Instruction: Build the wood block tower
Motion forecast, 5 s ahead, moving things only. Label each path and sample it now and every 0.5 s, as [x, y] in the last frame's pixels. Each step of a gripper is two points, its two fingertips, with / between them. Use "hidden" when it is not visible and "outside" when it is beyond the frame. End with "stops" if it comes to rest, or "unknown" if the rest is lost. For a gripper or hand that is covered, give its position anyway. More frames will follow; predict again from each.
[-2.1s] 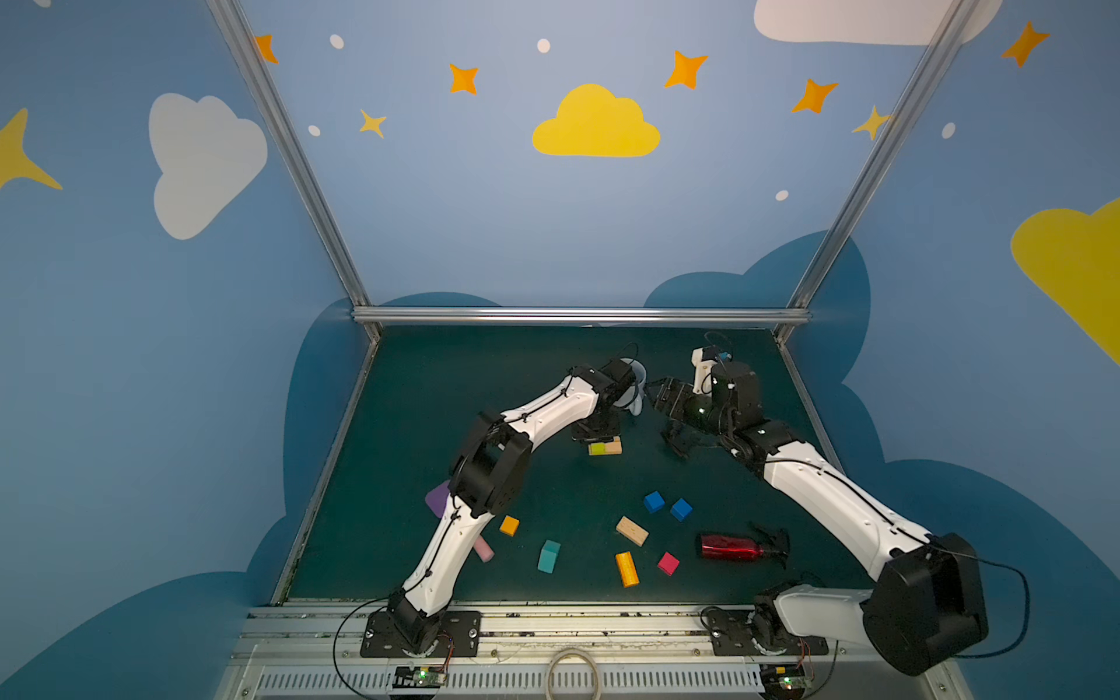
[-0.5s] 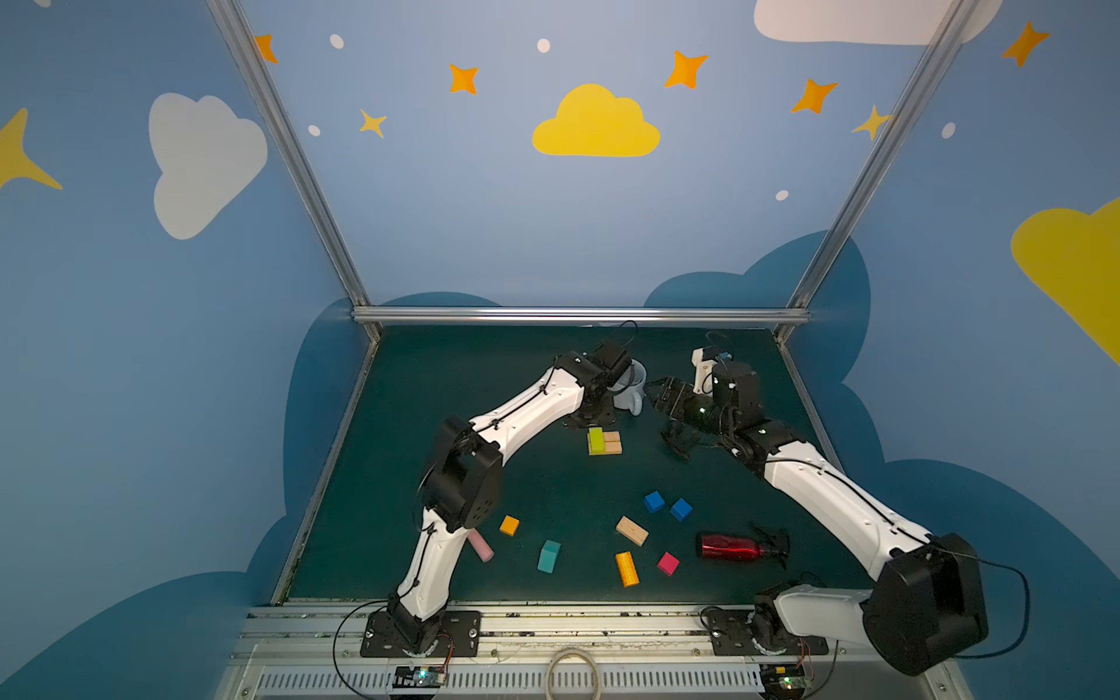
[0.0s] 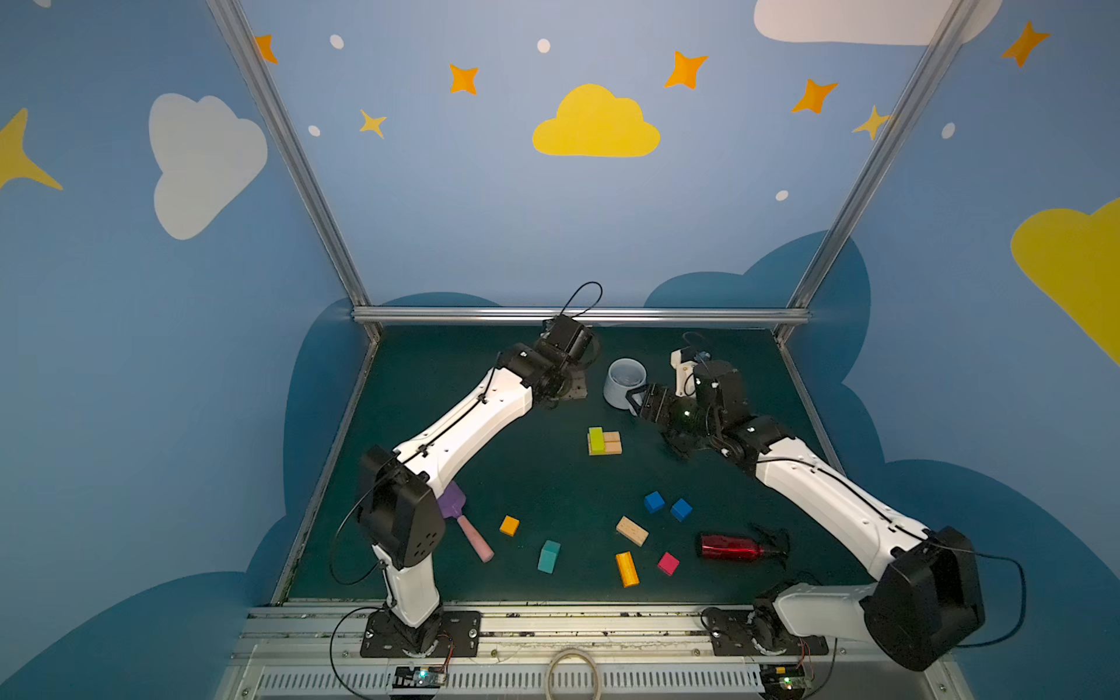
left gripper: [555, 397]/[581, 397] [529, 404]/[551, 408] [520, 412]/[541, 415] stops
right gripper: [632, 404]/[644, 392] [625, 430]/[635, 415] [620, 498]/[640, 489] [618, 541]/[643, 535] [618, 568]/[644, 563] [617, 578]/[643, 573] [617, 574]/[640, 570] [619, 572]/[637, 569] [621, 565]/[638, 561] [624, 533]/[641, 529] [626, 483]/[644, 479]

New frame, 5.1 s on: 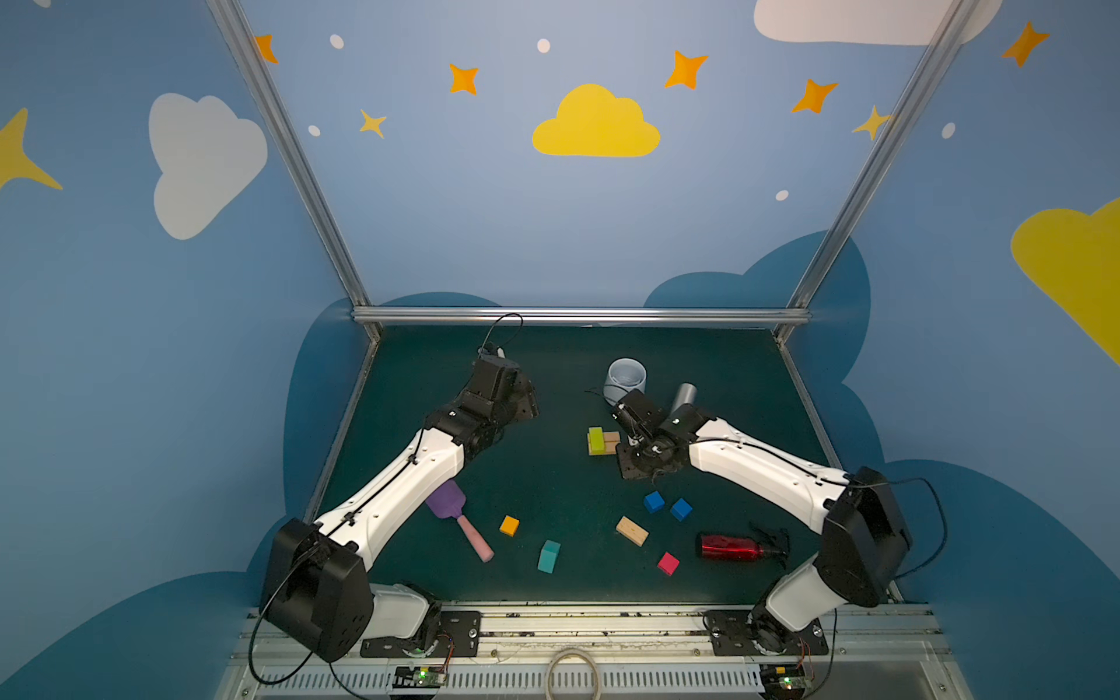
left gripper: [513, 416]/[534, 418] [521, 416]/[539, 416] [527, 414]/[543, 412] [531, 413]/[547, 409] [534, 413]/[549, 409] [534, 413]/[548, 409] [534, 413]/[548, 409] [535, 414]/[549, 411] [535, 415]/[549, 411] [539, 415]/[552, 410] [556, 416]/[566, 410]
right gripper: [627, 473]/[644, 469] [611, 452]/[628, 450] [609, 445]/[625, 443] [607, 440]/[623, 439] [605, 438]/[623, 437] [605, 437]/[623, 437] [605, 437]/[623, 437] [605, 439]/[622, 439] [605, 439]/[623, 439] [608, 435]/[628, 435] [614, 434]/[630, 436]

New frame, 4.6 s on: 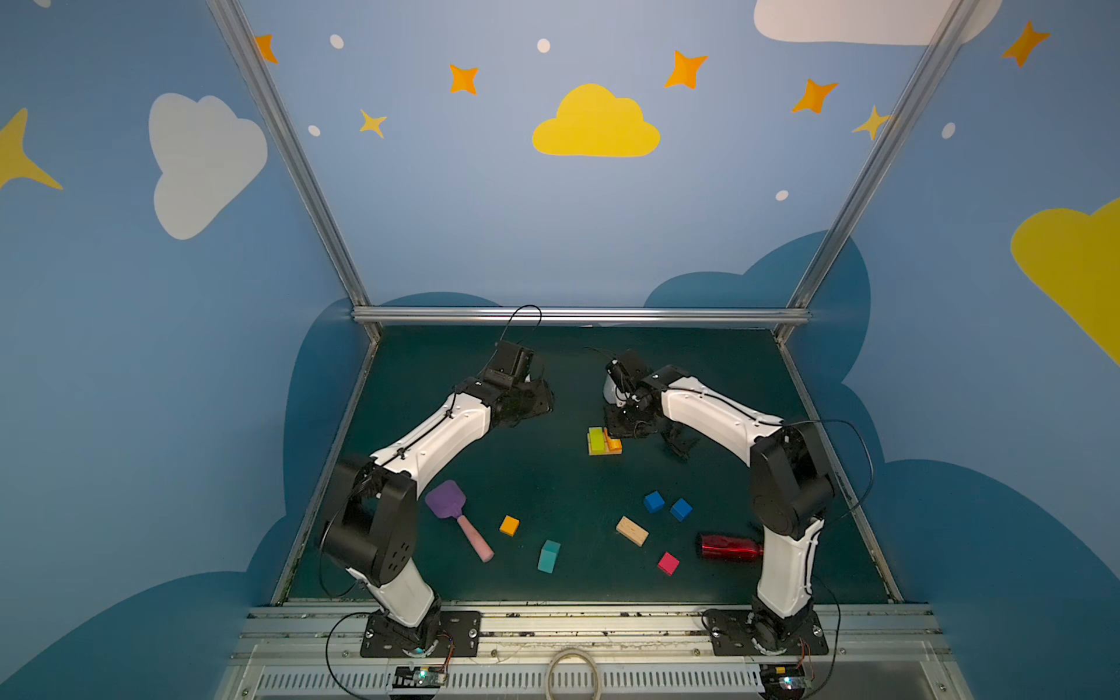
left gripper: [541, 415]/[553, 409] [562, 416]/[570, 411] [578, 422]/[584, 418] [586, 430]/[592, 426] [589, 433]/[594, 430] stops

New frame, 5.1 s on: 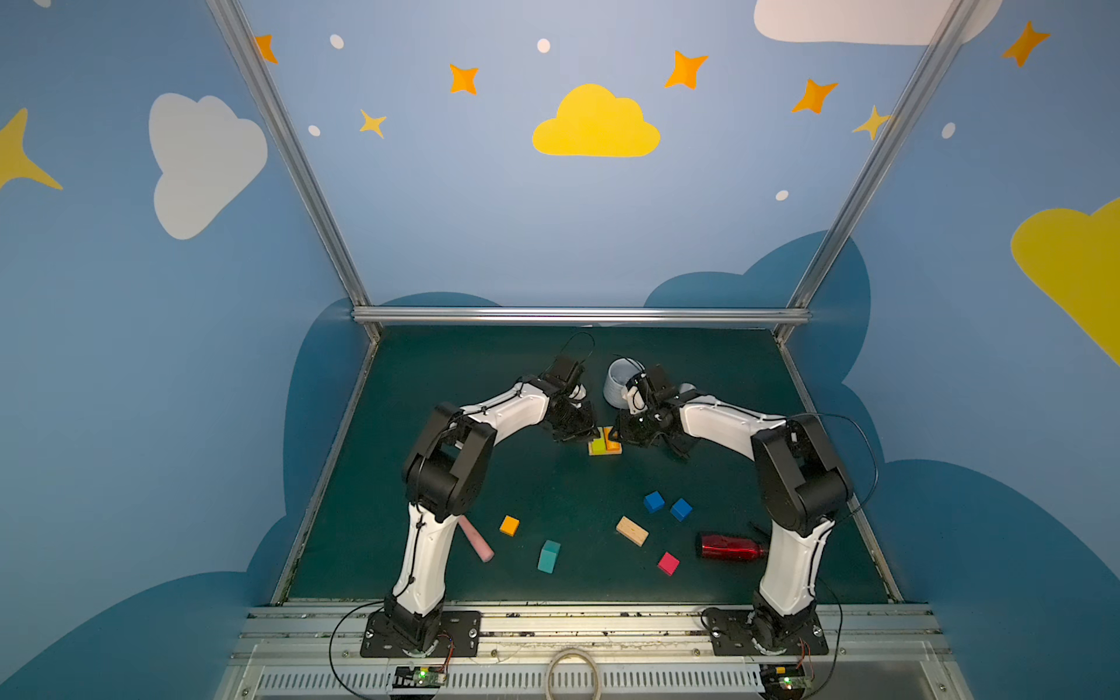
left gripper: [593, 437]/[599, 434] [593, 437]/[599, 434] [593, 437]/[599, 434] [593, 436]/[599, 432] [593, 437]/[599, 434] [593, 437]/[599, 434] [579, 439]/[588, 435] [562, 440]/[576, 436] [538, 450]/[559, 447] [511, 488]/[539, 488] [501, 515]/[531, 517]
right gripper: [611, 432]/[614, 437] [611, 432]/[614, 437] [609, 430]/[613, 436] [609, 430]/[613, 436] [609, 430]/[613, 436] [609, 430]/[613, 436] [612, 433]/[616, 438] [616, 435]/[621, 441] [621, 444]/[626, 449] [629, 466]/[635, 471] [634, 474]/[639, 479]

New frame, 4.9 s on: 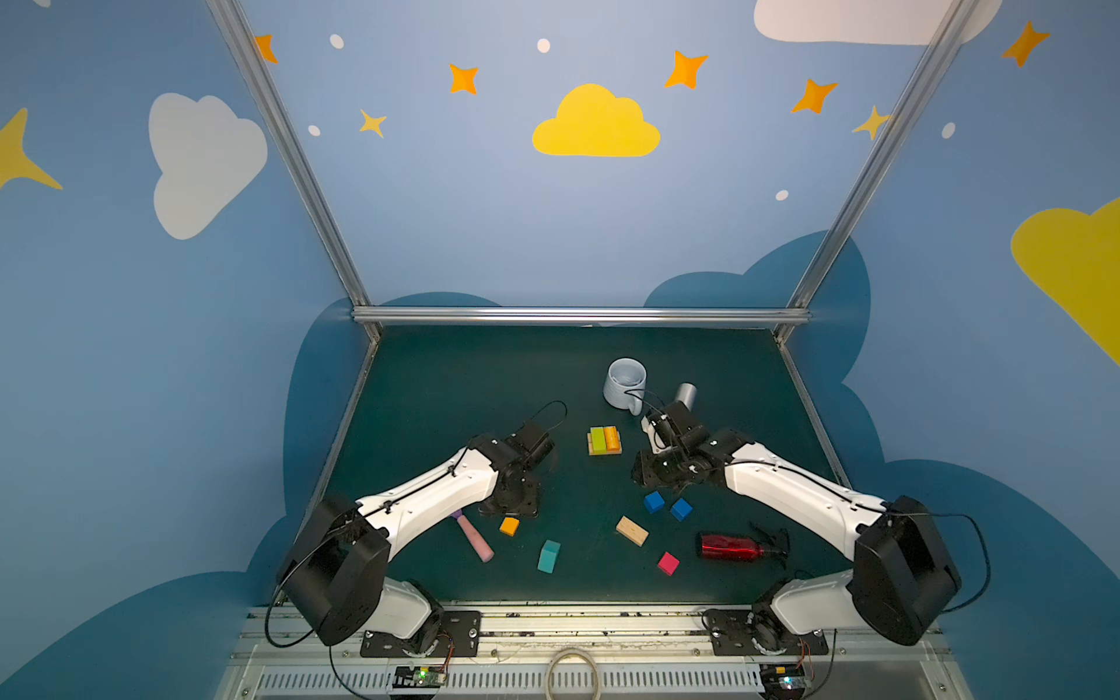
small orange cube: [509, 525] hidden hidden hidden hidden hidden hidden hidden hidden [583, 436] hidden
left gripper: [502, 513]/[532, 514] [496, 526]/[526, 529] [496, 529]/[524, 533] [499, 527]/[520, 531] [501, 525]/[518, 530] [502, 525]/[520, 530] [518, 499]/[536, 503] [535, 474]/[552, 476] [556, 449]/[574, 450] [577, 435]/[594, 435] [584, 435]/[601, 435]
right gripper: [633, 474]/[639, 480] [636, 471]/[642, 477] [637, 471]/[642, 476] [637, 472]/[642, 477] [637, 473]/[642, 478] [637, 474]/[642, 480] [639, 474]/[644, 480] [641, 474]/[646, 480] [647, 475]/[653, 481] [656, 477]/[663, 484] [658, 480]/[665, 487]

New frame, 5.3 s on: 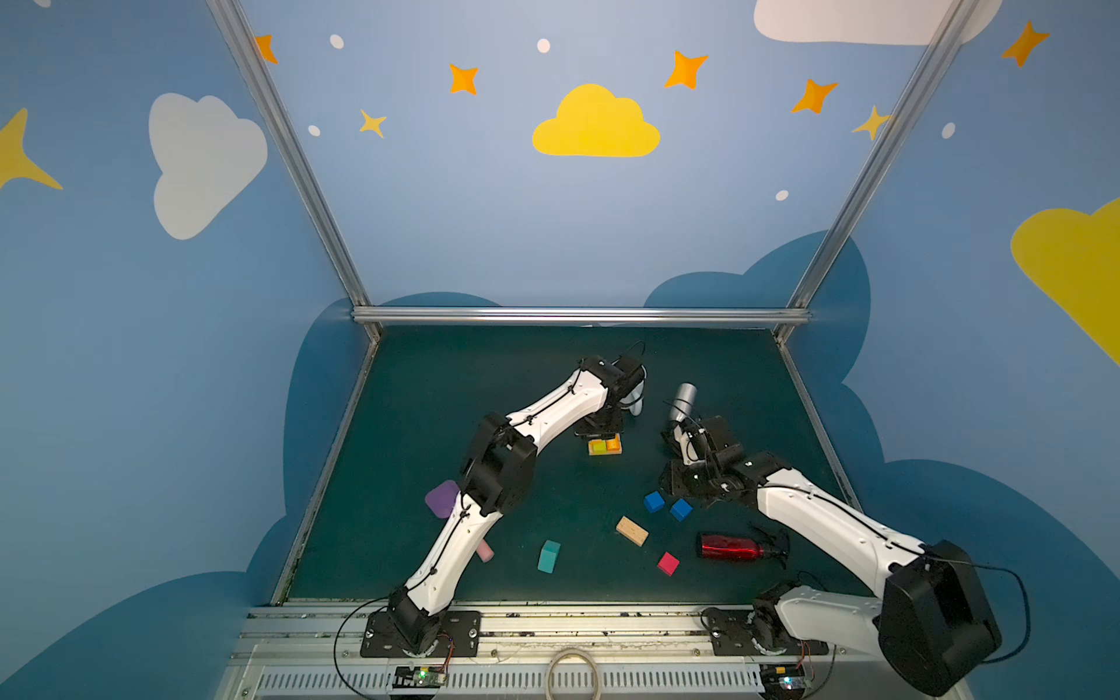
left gripper: [588, 434]/[605, 434] [588, 434]/[605, 434] [588, 434]/[605, 434] [587, 434]/[607, 434] [586, 432]/[610, 432] [581, 426]/[607, 426] [568, 422]/[594, 422] [549, 428]/[575, 426] [541, 432]/[567, 428] stops
right gripper: [660, 481]/[667, 488] [660, 481]/[667, 488] [660, 481]/[667, 488] [660, 481]/[667, 488] [660, 481]/[667, 488] [659, 491]/[668, 498] [659, 519]/[673, 529] [659, 552]/[681, 563] [657, 560]/[682, 573] stops

